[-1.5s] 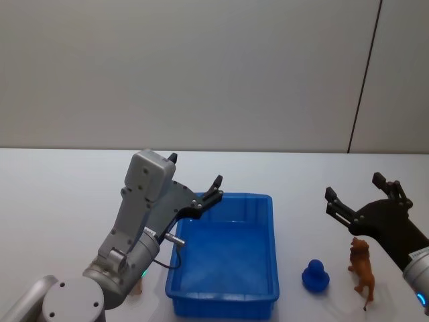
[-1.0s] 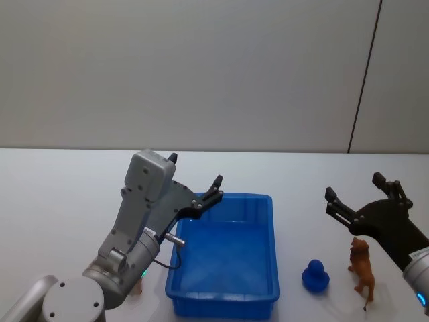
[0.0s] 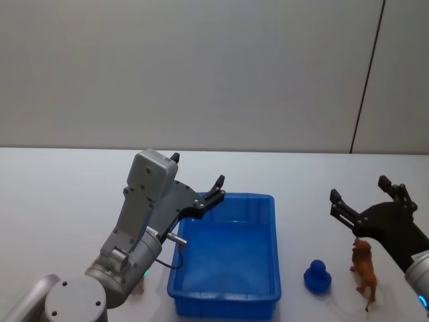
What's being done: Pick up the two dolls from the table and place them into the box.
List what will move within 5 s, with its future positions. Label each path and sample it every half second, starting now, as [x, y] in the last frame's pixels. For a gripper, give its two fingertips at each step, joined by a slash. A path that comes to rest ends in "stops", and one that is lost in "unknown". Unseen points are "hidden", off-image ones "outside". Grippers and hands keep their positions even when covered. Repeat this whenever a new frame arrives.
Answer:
brown toy lion: [362, 268] [362, 268] [362, 268] [359, 267] [356, 265] [353, 264] [353, 240] [328, 212] [278, 220] [226, 250] [212, 252]
robot's right gripper: [331, 193]/[376, 179] [342, 209]/[388, 197] [348, 237]/[392, 226] [343, 261]/[385, 251] [344, 274]/[379, 267] [347, 275]/[362, 272] [349, 251]/[362, 249] [325, 226]/[338, 221] [271, 222]/[282, 216] [228, 228]/[247, 216] [223, 232]/[258, 212]

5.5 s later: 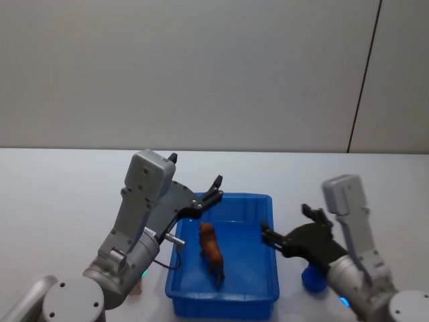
blue rubber duck: [315, 276] [315, 276] [315, 276] [314, 273] [312, 266] [307, 252] [289, 221] [261, 216] [247, 222] [235, 226] [235, 226]
robot's right gripper: [265, 223]/[303, 207] [296, 231]/[336, 217] [296, 251]/[333, 238] [293, 260]/[320, 250] [301, 261]/[312, 257] [297, 237]/[305, 234] [277, 201]/[283, 199] [243, 208]/[251, 203] [219, 216]/[243, 203] [234, 212]/[271, 195] [278, 204]/[318, 192]

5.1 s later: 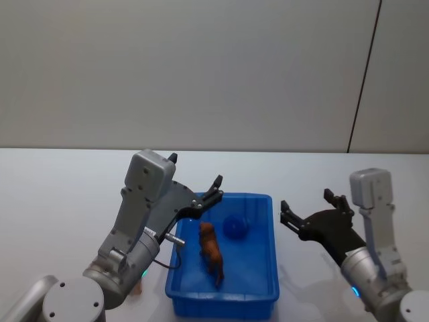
pink toy pig: [135, 268] [135, 268] [135, 268] [135, 268] [135, 268] [135, 268] [134, 267] [134, 265] [133, 261] [133, 240] [150, 203]
robot's left gripper: [173, 159]/[215, 180] [172, 159]/[214, 180] [155, 164]/[198, 180] [128, 186]/[172, 194] [113, 216]/[156, 219] [109, 243]/[151, 245] [108, 259]/[150, 260] [114, 268]/[149, 269] [122, 271]/[138, 271] [122, 246]/[138, 248] [138, 209]/[155, 213]
robot's right gripper: [283, 203]/[324, 192] [298, 202]/[340, 192] [302, 202]/[345, 193] stops

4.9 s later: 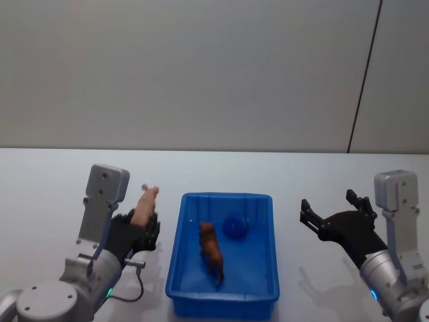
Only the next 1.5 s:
brown toy lion: [212, 252] [212, 252] [208, 251] [203, 251]
pink toy pig: [144, 209] [176, 188] [216, 221] [243, 280]
robot's left gripper: [134, 214]/[150, 218] [165, 191]/[180, 197] [200, 184]/[218, 194] [217, 182]/[249, 205]

